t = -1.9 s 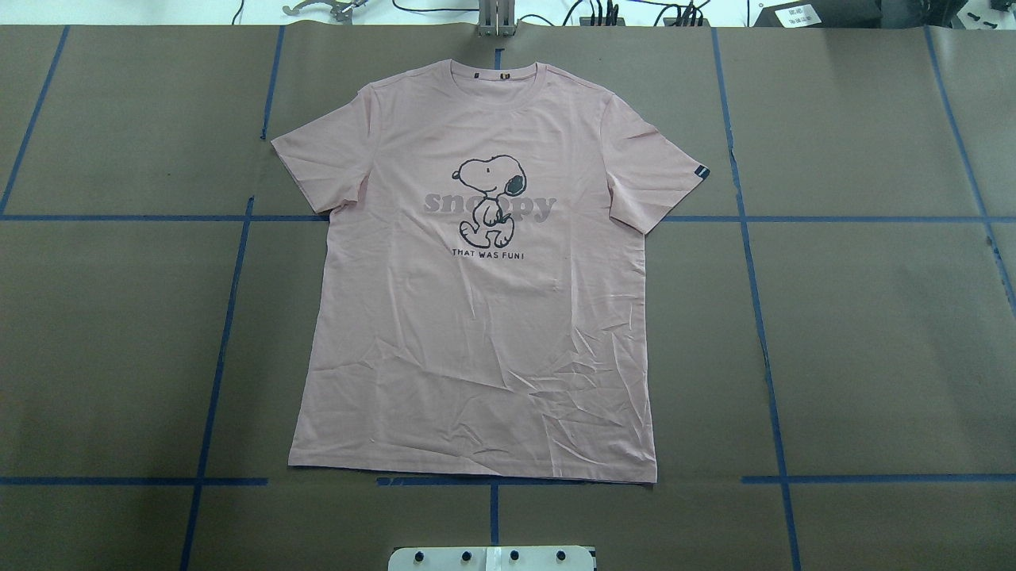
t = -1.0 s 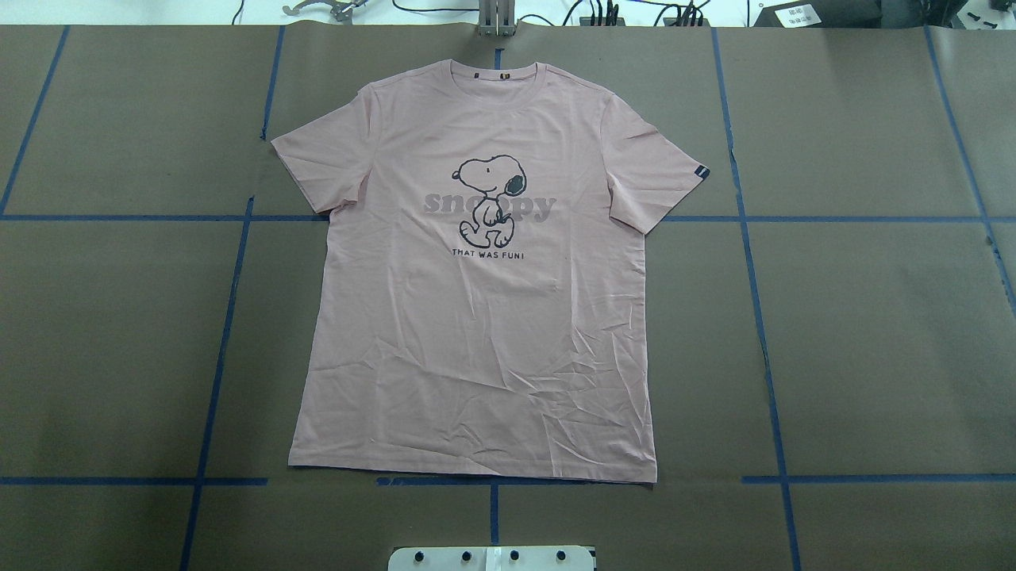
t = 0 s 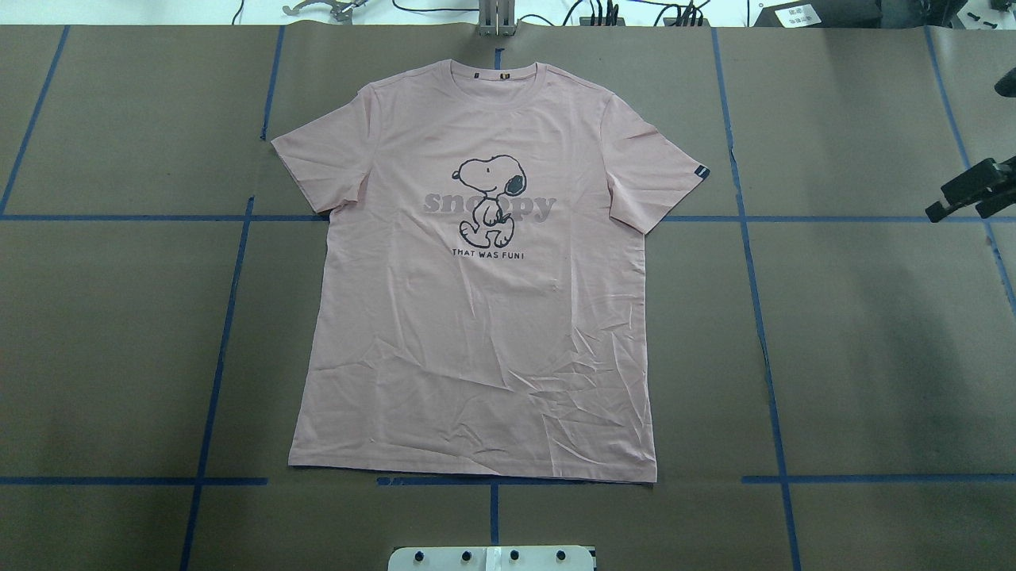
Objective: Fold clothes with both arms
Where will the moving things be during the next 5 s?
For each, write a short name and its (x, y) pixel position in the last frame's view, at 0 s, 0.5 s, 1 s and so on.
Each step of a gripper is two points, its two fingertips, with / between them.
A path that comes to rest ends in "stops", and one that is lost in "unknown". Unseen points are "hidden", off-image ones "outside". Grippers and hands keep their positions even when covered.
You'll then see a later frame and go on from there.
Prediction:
robot's right gripper: (928, 216)/(975, 212) (775, 176)/(828, 183) (715, 161)/(762, 171) (684, 164)/(724, 173) (686, 166)/(715, 172) (690, 168)/(715, 173) (694, 165)/(695, 165) (630, 151)/(631, 151) (588, 150)/(590, 150) (580, 149)/(597, 152) (565, 132)/(618, 144)

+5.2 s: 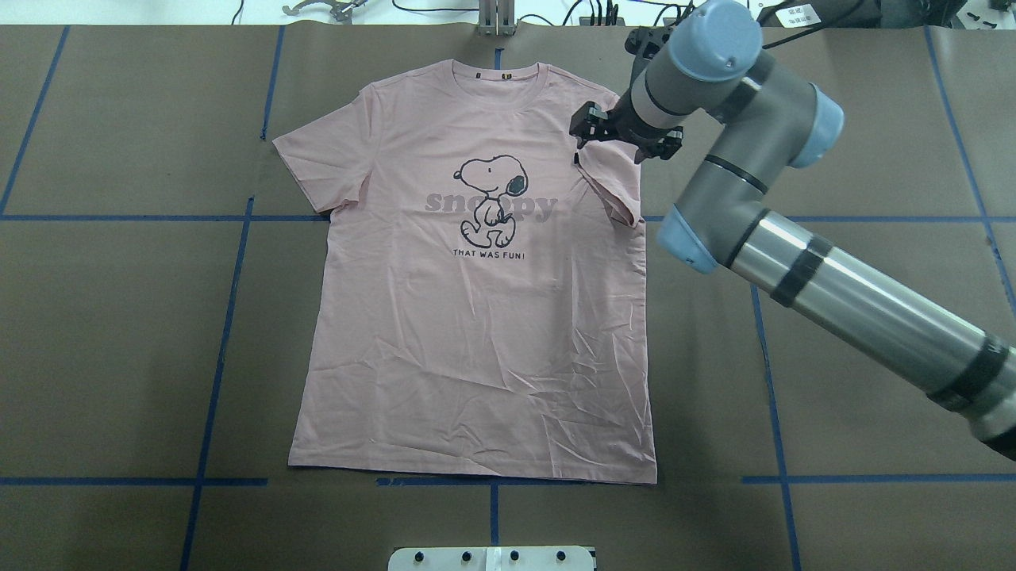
robot's left gripper: outside (58, 159)/(109, 161) (192, 151)/(241, 152) (252, 150)/(296, 151) (261, 145)/(299, 147) (269, 141)/(300, 143) (295, 135)/(296, 135) (363, 130)/(363, 130) (403, 143)/(403, 143) (398, 128)/(398, 128) (400, 121)/(400, 121)
robot's right gripper: (582, 144)/(634, 158) (648, 195)/(701, 209) (676, 215)/(730, 229) (684, 220)/(738, 234) (690, 224)/(744, 238) (690, 227)/(744, 240) (686, 227)/(740, 241) (680, 233)/(734, 245) stops

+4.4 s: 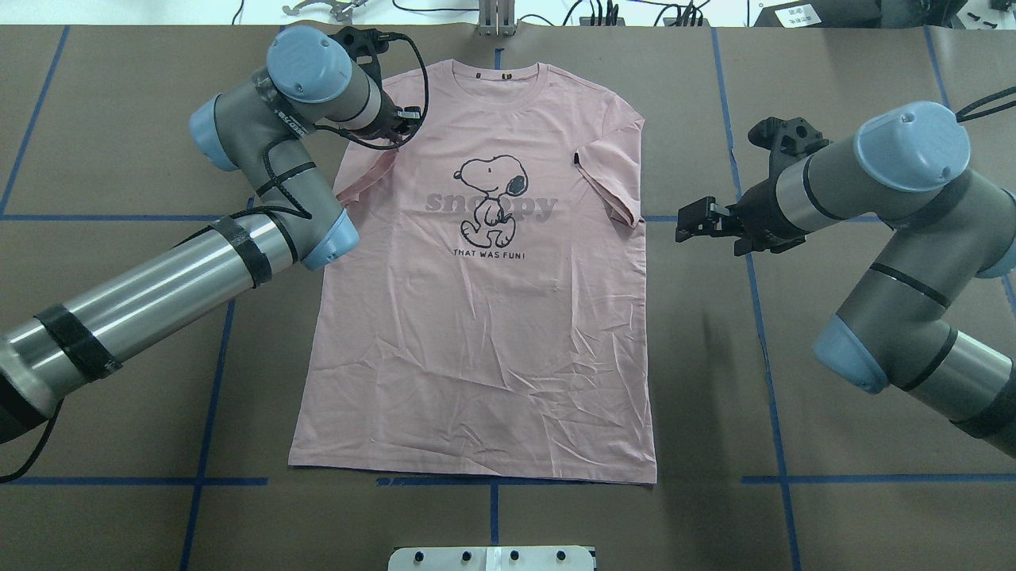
robot's left gripper: (398, 133)/(399, 133) (402, 120)/(403, 120) (392, 125)/(394, 124) (386, 127)/(415, 114) (349, 172)/(386, 156) (324, 197)/(362, 183) (323, 198)/(362, 184) (322, 198)/(361, 183) (321, 198)/(361, 183) (310, 203)/(350, 188) (261, 302)/(303, 285)
robot's right gripper: (678, 236)/(731, 249) (675, 236)/(728, 248) (672, 235)/(725, 247) (670, 236)/(724, 249) (616, 291)/(669, 313) (595, 440)/(646, 467) (608, 475)/(650, 505) (627, 471)/(659, 494) (637, 465)/(660, 481) (648, 467)/(648, 468) (645, 465)/(646, 466)

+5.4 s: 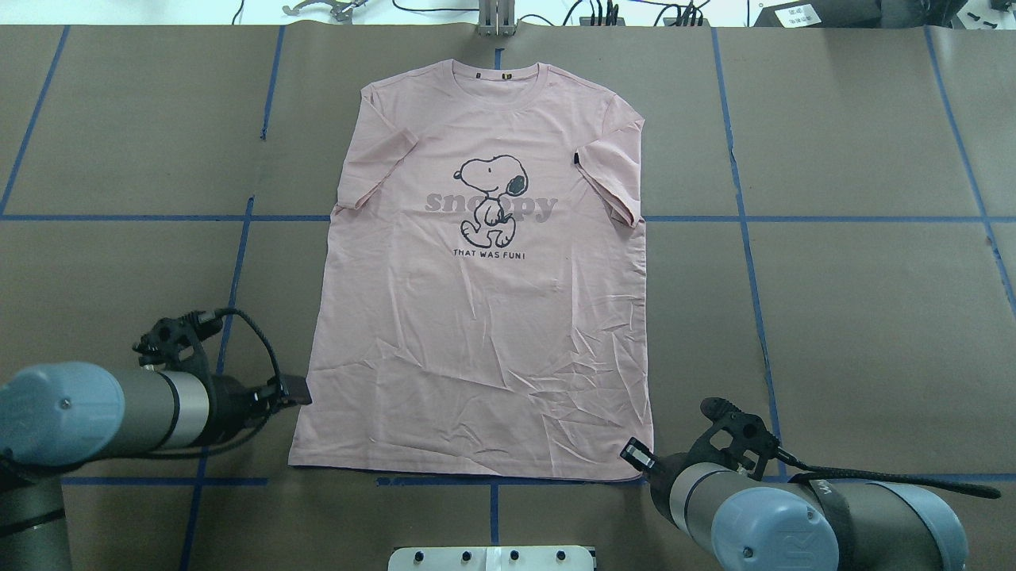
pink Snoopy T-shirt: (484, 278) (484, 278) (484, 278) (484, 278) (484, 278) (485, 278) (491, 294) (492, 325) (492, 306) (489, 260) (486, 227)
robot's left gripper: (267, 428)/(312, 408) (276, 460)/(320, 442) (286, 459)/(323, 444) (293, 457)/(316, 447) (304, 452)/(305, 452) (303, 453)/(303, 453) (303, 480)/(304, 479) (300, 523)/(301, 523) (310, 443)/(311, 442) (296, 260)/(296, 260) (303, 153)/(303, 153)
robot's right gripper: (645, 463)/(646, 464) (645, 463)/(646, 463) (645, 462)/(646, 463) (645, 462)/(646, 463) (645, 462)/(646, 463) (648, 463)/(649, 463) (679, 471)/(680, 472) (706, 490)/(707, 491) (682, 404)/(683, 405) (662, 265)/(663, 266) (656, 163)/(657, 164)

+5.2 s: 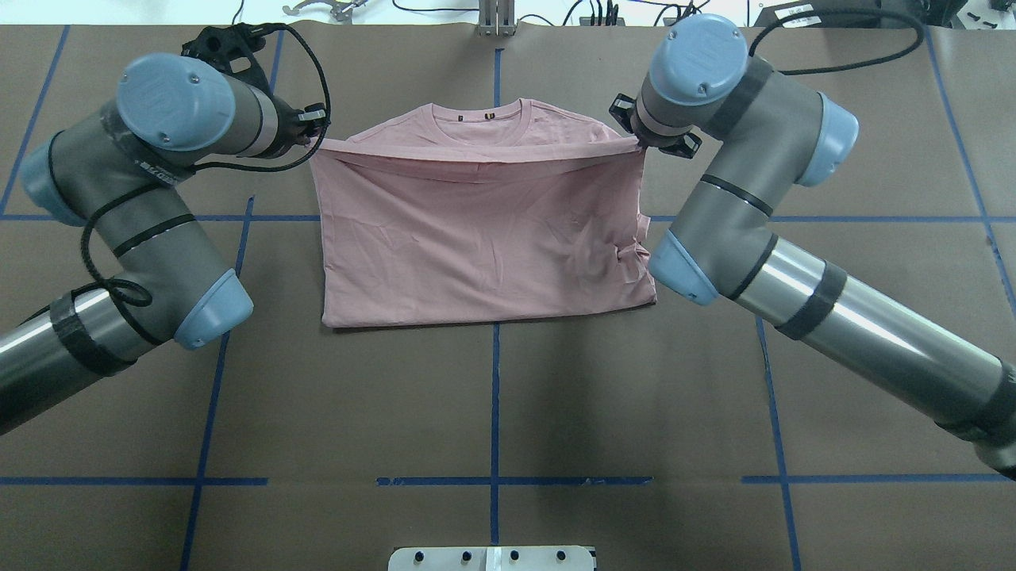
pink Snoopy T-shirt: (486, 220) (484, 215) (487, 214) (489, 213) (492, 210) (496, 209) stops
robot's left gripper: (305, 137)/(305, 137) (313, 127)/(314, 126) (329, 128)/(329, 127) (335, 133)/(335, 133) (328, 141)/(343, 137) stops
robot's right gripper: (644, 141)/(645, 142) (633, 127)/(634, 127) (628, 138)/(629, 139) (629, 141)/(629, 141) (635, 134)/(636, 134) (643, 125)/(644, 126) (645, 127)/(664, 135) (652, 161)/(702, 184) (658, 249)/(706, 279) (638, 267)/(678, 294) (645, 272)/(667, 287)

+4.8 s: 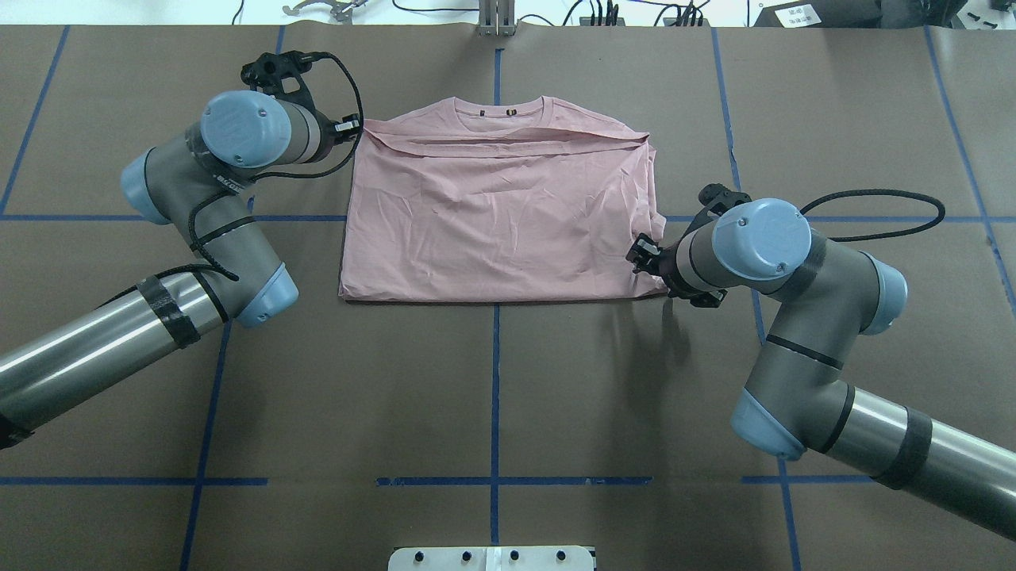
pink Snoopy T-shirt: (502, 206) (502, 206) (523, 240) (571, 328) (597, 377) stops
robot's left gripper: (324, 143)/(350, 135) (323, 144)/(349, 136) (323, 143)/(349, 136) (341, 160)/(370, 152) (370, 223)/(401, 211) (406, 348)/(439, 333) (401, 374)/(433, 360) (407, 365)/(433, 354) (413, 348)/(414, 348) (404, 319)/(405, 319) (402, 319)/(406, 317)
robot's right gripper: (637, 267)/(672, 291) (658, 280)/(660, 281) (690, 315)/(691, 316) (705, 474)/(706, 475) outside (686, 465)/(751, 506) (690, 430)/(753, 474) stops

